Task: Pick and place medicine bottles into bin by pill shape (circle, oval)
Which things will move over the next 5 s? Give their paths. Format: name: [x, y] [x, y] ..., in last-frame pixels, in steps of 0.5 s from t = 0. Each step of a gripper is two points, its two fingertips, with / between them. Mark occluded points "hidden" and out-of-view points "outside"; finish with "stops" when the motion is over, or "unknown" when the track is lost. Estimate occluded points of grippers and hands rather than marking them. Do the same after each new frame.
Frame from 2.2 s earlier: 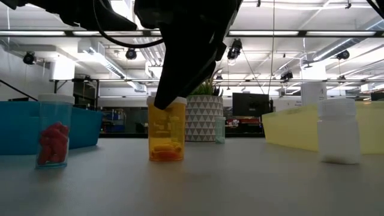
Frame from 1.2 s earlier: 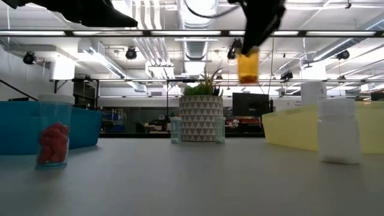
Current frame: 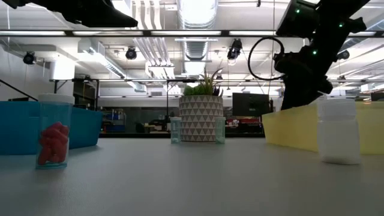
small clear teal bottle: [176, 130] [176, 130] [176, 130] [176, 130] [176, 130] [176, 130] [176, 130] [176, 130] [176, 130] [176, 130] [171, 118]
robot's left gripper: [136, 23]/[134, 24] [136, 23]/[134, 24] [137, 25]/[136, 26] [146, 33]/[146, 30] [163, 36]/[165, 31] [169, 81]/[174, 77] [166, 98]/[174, 94] [171, 106]/[181, 103] [171, 117]/[182, 117] [170, 121]/[180, 121] [174, 121]/[178, 121]
robot's right gripper: [280, 112]/[288, 113] [274, 111]/[285, 113] [273, 87]/[283, 94] [259, 43]/[260, 56] [256, 17]/[250, 28] [274, 2]/[265, 14] [283, 1]/[273, 12] [283, 4]/[273, 16] stops

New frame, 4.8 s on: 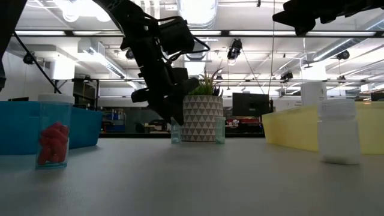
small clear teal bottle: [176, 130] [164, 99] hidden hidden hidden hidden hidden hidden hidden hidden hidden
robot's left gripper: [172, 122]/[178, 121] [175, 105]/[180, 104] [116, 52]/[119, 48] [56, 65]/[58, 63] [47, 98]/[50, 98] [56, 113]/[59, 114] [50, 114]/[55, 115] [63, 94]/[65, 91] [100, 72]/[98, 67] [153, 5]/outside [152, 11]/[149, 9]
robot's right gripper: [283, 5]/[274, 16] [283, 4]/[273, 15] [283, 4]/[273, 14] [283, 4]/[273, 14] [283, 4]/[273, 14] [283, 4]/[273, 15] [283, 5]/[273, 15] [280, 8]/[272, 18] [280, 24]/[274, 38] [253, 41]/[250, 54] [214, 20]/[214, 36]

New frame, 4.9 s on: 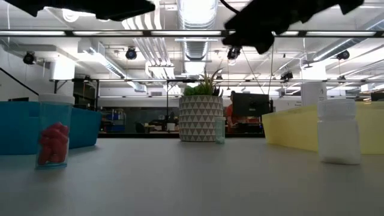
blue bottle with red pills: [54, 131] [54, 131] [54, 131] [54, 131] [54, 131] [54, 130] [57, 129] [95, 85] [158, 56] [212, 49] [246, 64]
robot's left gripper: [153, 7]/[149, 5] [146, 12]/[142, 10] [141, 4]/[138, 2] [141, 4]/[138, 1] stops
robot's right gripper: [222, 26]/[220, 41] [183, 13]/[185, 29] [109, 14]/[123, 35] [49, 68]/[89, 85] [30, 100]/[71, 107] [42, 102]/[63, 105] [45, 102]/[61, 105] [86, 59]/[97, 64] [149, 37]/[155, 42] [206, 35]/[210, 39] [253, 49]/[258, 53]

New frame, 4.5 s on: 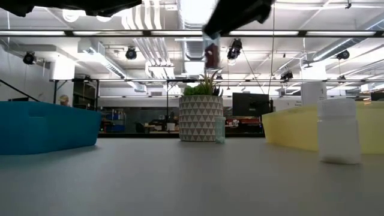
blue bottle with red pills: [212, 49] [246, 64] [281, 79] [315, 94] hidden hidden hidden hidden hidden hidden hidden
robot's left gripper: [140, 0]/outside [140, 1]/outside [142, 4]/[138, 2] [145, 14]/[141, 13] [155, 32]/[150, 32] [156, 31]/[152, 31] [157, 30]/[153, 30] [157, 30]/[153, 30] [157, 30]/[153, 30] [155, 38]/[152, 34] [162, 50]/[160, 43]
robot's right gripper: [206, 35]/[210, 39] [253, 49]/[258, 53] [293, 61]/[298, 64] [311, 82]/[316, 84] [325, 102]/[331, 103] [325, 106]/[332, 106] [314, 105]/[320, 105] [314, 115]/[321, 114] [312, 117]/[324, 115] [290, 83]/[299, 83] [267, 47]/[271, 48]

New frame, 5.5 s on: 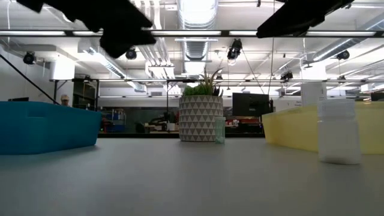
amber bottle with white cap: hidden hidden hidden hidden hidden [38, 43] [100, 33] [162, 22] [199, 16] [200, 17] [212, 20]
robot's left gripper: [155, 39]/[151, 25] outside outside outside outside [40, 43]/[24, 13] [157, 33]/[154, 16] [184, 19]/[182, 5] [187, 16]/[185, 2] [188, 15]/[187, 1] [190, 7]/outside
robot's right gripper: [257, 31]/[256, 35] [249, 46]/[249, 49] [239, 36]/[237, 41] [239, 36]/[237, 41] [239, 38]/[237, 42] [237, 41]/[236, 46] [217, 35]/[216, 47] [205, 24]/[205, 41] [199, 24]/[201, 37] [199, 29]/[200, 38] [214, 44]/[214, 49]

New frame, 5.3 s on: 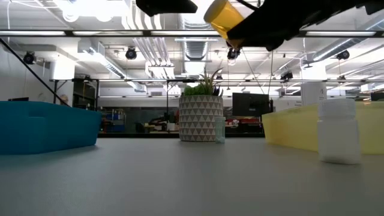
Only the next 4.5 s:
amber bottle with white cap: [227, 22] [227, 3] [226, 1] hidden hidden hidden hidden hidden hidden [205, 41]
robot's left gripper: [194, 9]/outside outside outside outside outside outside outside outside outside [208, 31]/[212, 25]
robot's right gripper: [226, 35]/[226, 43] [218, 4]/[219, 15] outside/[215, 8] outside outside outside outside outside/[215, 1] outside/[217, 9] outside/[226, 21]

